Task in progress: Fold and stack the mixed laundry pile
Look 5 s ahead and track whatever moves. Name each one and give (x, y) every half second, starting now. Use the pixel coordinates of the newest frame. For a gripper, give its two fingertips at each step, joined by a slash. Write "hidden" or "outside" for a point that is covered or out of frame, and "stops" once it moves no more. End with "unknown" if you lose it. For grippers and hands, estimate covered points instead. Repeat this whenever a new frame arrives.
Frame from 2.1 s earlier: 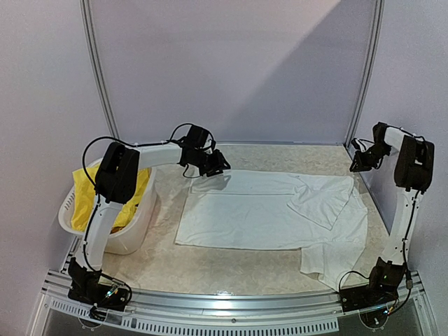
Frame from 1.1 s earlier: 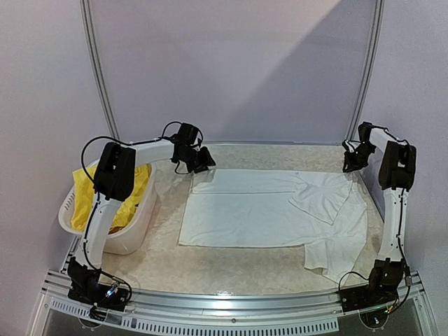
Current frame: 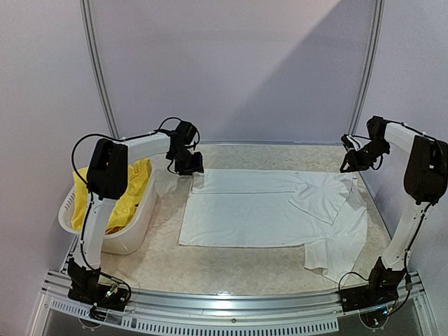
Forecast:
white T-shirt: (284, 213) (284, 213) (281, 212) (275, 208) (273, 207) stops
robot's left gripper: (192, 174)/(203, 172) (196, 173)/(199, 173) (195, 171)/(195, 171) (191, 166)/(191, 166) (186, 164)/(193, 163) (204, 129)/(214, 131) (210, 180)/(220, 186) (203, 183)/(214, 189) (196, 182)/(206, 188) (186, 189)/(196, 196) (169, 219)/(179, 227)
robot's right gripper: (341, 171)/(348, 170) (341, 175)/(348, 175) (343, 178)/(349, 177) (341, 174)/(346, 173) (340, 173)/(345, 171) (345, 171)/(351, 166) (336, 253)/(335, 243) (344, 272)/(338, 262) (338, 279)/(331, 271) (330, 265)/(330, 264) (332, 254)/(332, 254)

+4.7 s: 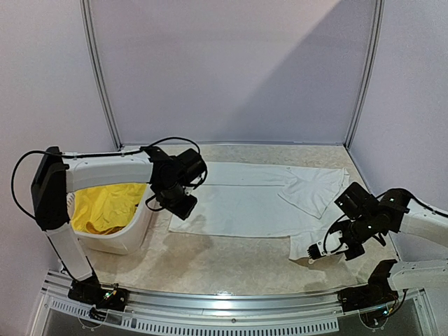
white T-shirt: (272, 205) (272, 205) (272, 205) (272, 205) (274, 201) (274, 197) (275, 192) (275, 189) (273, 188) stops
robot's left gripper: (177, 209)/(188, 216) (169, 218)/(177, 228) (172, 225)/(176, 233) (173, 229)/(173, 229) (178, 210)/(178, 210) (177, 200)/(177, 200) (177, 189)/(177, 189) (181, 182)/(181, 182) (182, 182)/(182, 182) stops
robot's right gripper: (328, 253)/(328, 252) (332, 255)/(332, 254) (333, 256)/(333, 255) (334, 254)/(334, 253) (344, 221)/(344, 220) (357, 206)/(357, 205) (360, 189)/(361, 188) (351, 171)/(352, 171) (347, 166)/(347, 166) (344, 164)/(344, 164) (341, 164)/(342, 164)

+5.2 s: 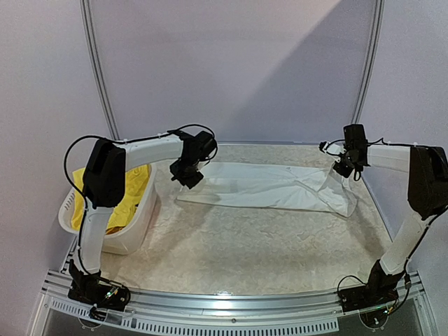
robot's left gripper: (183, 182)/(183, 182) (178, 180)/(178, 180) (183, 183)/(183, 183) (176, 180)/(181, 185) (180, 188)/(186, 193) (187, 195)/(193, 199) (187, 201)/(191, 204) (188, 202)/(190, 203) (185, 201)/(189, 203) (186, 190)/(191, 192) (181, 195)/(187, 198)
robot's right gripper: (341, 164)/(341, 163) (340, 163)/(341, 162) (337, 164)/(338, 164) (334, 168)/(339, 162) (351, 191)/(357, 186) (340, 212)/(345, 209) (344, 203)/(345, 203) (352, 194)/(353, 193) (355, 196)/(359, 195) (350, 202)/(352, 201) (353, 208)/(355, 207)

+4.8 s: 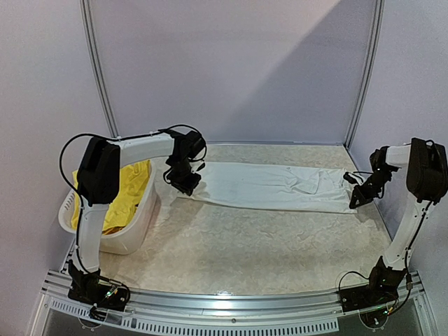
white T-shirt: (270, 188) (270, 188) (269, 189) (268, 191) (266, 207) stops
robot's left gripper: (184, 192)/(190, 195) (182, 199)/(191, 206) (186, 197)/(191, 207) (185, 208)/(185, 208) (178, 238)/(178, 238) (199, 201)/(202, 209) (219, 203)/(225, 210) (215, 211)/(221, 218) (215, 212)/(220, 219) (212, 215)/(217, 222) (209, 218)/(215, 225)
robot's right gripper: (352, 208)/(354, 207) (353, 208)/(355, 207) (353, 208)/(355, 207) (354, 208)/(355, 208) (358, 215)/(358, 215) (360, 186)/(365, 182) (321, 203)/(325, 198) (313, 210)/(318, 205) (312, 193)/(313, 193) (302, 182)/(302, 182) (294, 188)/(294, 187)

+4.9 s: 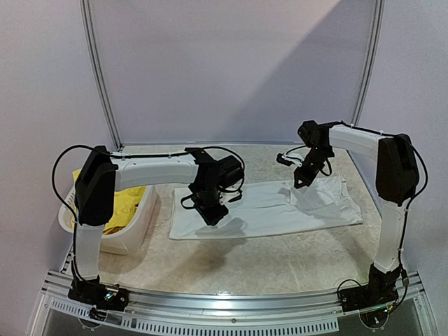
robot's left gripper: (209, 217)/(215, 225) (210, 217)/(216, 225) (258, 177)/(270, 181) (272, 194)/(283, 191) (285, 189)/(292, 185) (288, 191)/(290, 189) (290, 188)/(290, 188) (288, 193)/(288, 193) (285, 193)/(285, 193) (286, 189)/(286, 189) (280, 193)/(281, 192)
robot's right gripper: (295, 187)/(296, 187) (289, 188)/(291, 185) (312, 166)/(317, 163) (321, 179)/(326, 177) (318, 181)/(323, 179) (318, 184)/(321, 183) (319, 183)/(319, 183) (321, 170)/(321, 170) (317, 171)/(317, 171) (317, 165)/(318, 165) (315, 165)/(319, 163)

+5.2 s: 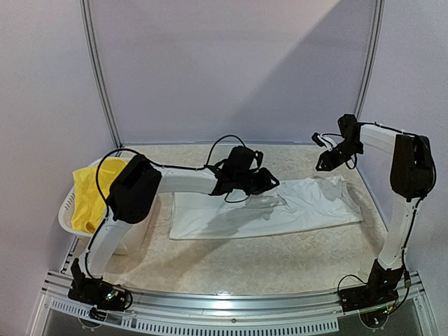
white T-shirt: (265, 208) (265, 208) (265, 208) (266, 208) (268, 206) (272, 206) (272, 206) (275, 211) (279, 220) stops
robot's left gripper: (273, 185)/(278, 183) (245, 195)/(254, 198) (214, 224)/(219, 234) (208, 233)/(212, 242) (209, 234)/(212, 243) (213, 237)/(217, 247) (237, 257)/(240, 263) (259, 273)/(259, 273) (278, 231)/(284, 241) (221, 204)/(232, 207) (212, 215)/(222, 217)
robot's right gripper: (316, 169)/(321, 166) (333, 197)/(339, 193) (354, 211)/(361, 207) (359, 219)/(364, 217) (357, 195)/(357, 195) (351, 182)/(359, 181) (354, 175)/(363, 174) (352, 177)/(360, 176) (347, 180)/(355, 180) (318, 178)/(326, 175) (307, 184)/(315, 178)

